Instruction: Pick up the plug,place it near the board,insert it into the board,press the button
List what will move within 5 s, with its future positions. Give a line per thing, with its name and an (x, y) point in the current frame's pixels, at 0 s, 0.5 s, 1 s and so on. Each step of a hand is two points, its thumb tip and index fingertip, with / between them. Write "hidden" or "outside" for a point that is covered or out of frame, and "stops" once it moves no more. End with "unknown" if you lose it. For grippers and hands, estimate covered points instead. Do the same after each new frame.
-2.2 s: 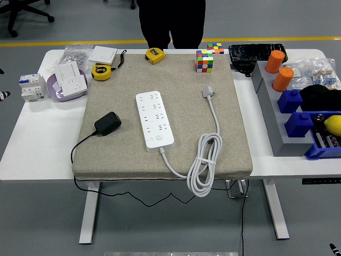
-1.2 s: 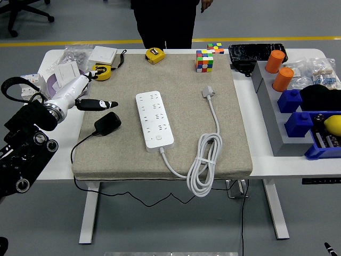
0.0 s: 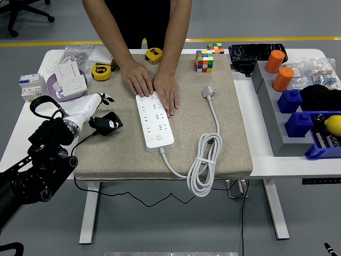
black power adapter plug: (108, 123) (108, 123) (108, 123) (108, 123) (108, 123) (107, 123) (108, 121) (113, 118) (123, 115) (133, 114) (137, 115)
left robot hand: (122, 125)/(113, 101) (122, 129)/(115, 106) (117, 131)/(112, 109) (112, 134)/(111, 111) (112, 135)/(110, 113) (112, 134)/(111, 112) (113, 131)/(112, 110) (117, 127)/(117, 108) (126, 124)/(129, 104) (136, 124)/(139, 104) (140, 125)/(142, 105)

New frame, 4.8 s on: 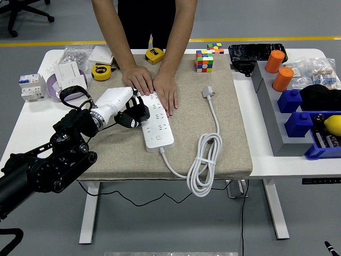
black power adapter plug: (137, 115) (136, 116) (135, 117) (134, 119) (133, 119) (136, 118) (135, 118) (135, 120) stops
left robot hand: (140, 125)/(142, 105) (139, 126)/(142, 106) (137, 127)/(140, 107) (136, 129)/(140, 109) (136, 130)/(140, 110) (140, 128)/(143, 108) (139, 129)/(142, 108) (138, 130)/(141, 109) (139, 130)/(142, 110) (143, 131)/(145, 110) (145, 131)/(146, 109)

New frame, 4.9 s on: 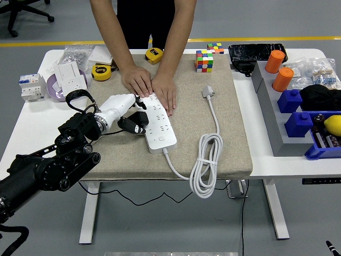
left robot hand: (145, 131)/(146, 109) (146, 130)/(147, 108) (147, 130)/(147, 107) (155, 105)/(143, 81) (137, 111)/(125, 99) (141, 127)/(127, 118) (147, 130)/(131, 119) (151, 131)/(135, 118) (155, 130)/(137, 116) (160, 129)/(141, 113) (166, 129)/(147, 111)
human hand on the left: (150, 83)/(151, 94) (150, 83)/(151, 94) (150, 83)/(151, 94) (150, 83)/(151, 94) (150, 83)/(151, 94) (150, 84)/(151, 95) (150, 84)/(152, 95) (147, 90)/(143, 96) stops
human hand on the right: (155, 92)/(169, 116) (155, 92)/(169, 116) (155, 92)/(169, 116) (155, 92)/(169, 116) (155, 92)/(169, 116) (155, 92)/(169, 116) (155, 92)/(169, 116) (149, 91)/(165, 110) stops

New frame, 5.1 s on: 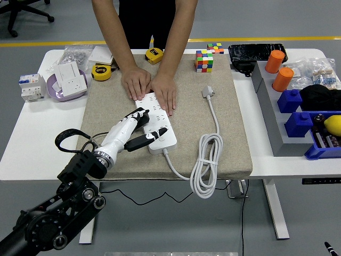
left robot hand: (167, 129)/(149, 111) (167, 128)/(149, 108) (157, 121)/(137, 99) (157, 134)/(139, 114) (163, 137)/(145, 114) (171, 137)/(154, 114) (172, 137)/(156, 115) (165, 132)/(146, 109) (163, 136)/(146, 113) (173, 135)/(157, 110) (175, 136)/(163, 111)

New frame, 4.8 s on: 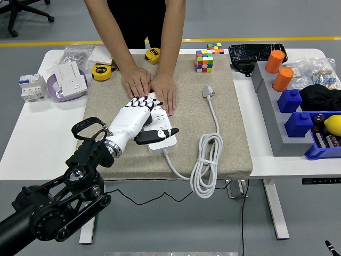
left robot hand: (178, 130)/(163, 103) (169, 146)/(164, 122) (154, 153)/(157, 134) (152, 154)/(159, 138) (155, 154)/(162, 138) (155, 152)/(162, 137) (156, 152)/(163, 137) (156, 153)/(163, 139) (158, 139)/(163, 119) (156, 116)/(145, 86) (144, 110)/(124, 79)
right robot hand: (326, 241)/(340, 240) (323, 242)/(340, 240) (319, 245)/(340, 242) (316, 245)/(340, 243) (316, 244)/(340, 243) (316, 244)/(340, 243) (316, 243)/(340, 243) (316, 243)/(340, 243) (316, 243)/(340, 243) (316, 245)/(340, 243) (316, 247)/(340, 243)

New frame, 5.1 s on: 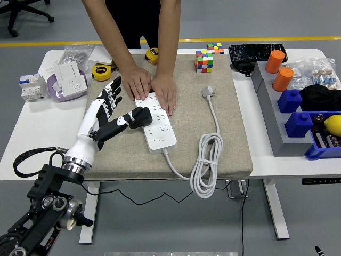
left robot hand: (142, 109)/(120, 78) (141, 127)/(134, 86) (150, 140)/(153, 113) (155, 151)/(163, 133) (155, 155)/(163, 137) (154, 157)/(163, 139) (161, 144)/(170, 125) (177, 91)/(174, 68) (168, 107)/(156, 74) (158, 128)/(155, 96) (152, 130)/(149, 106)

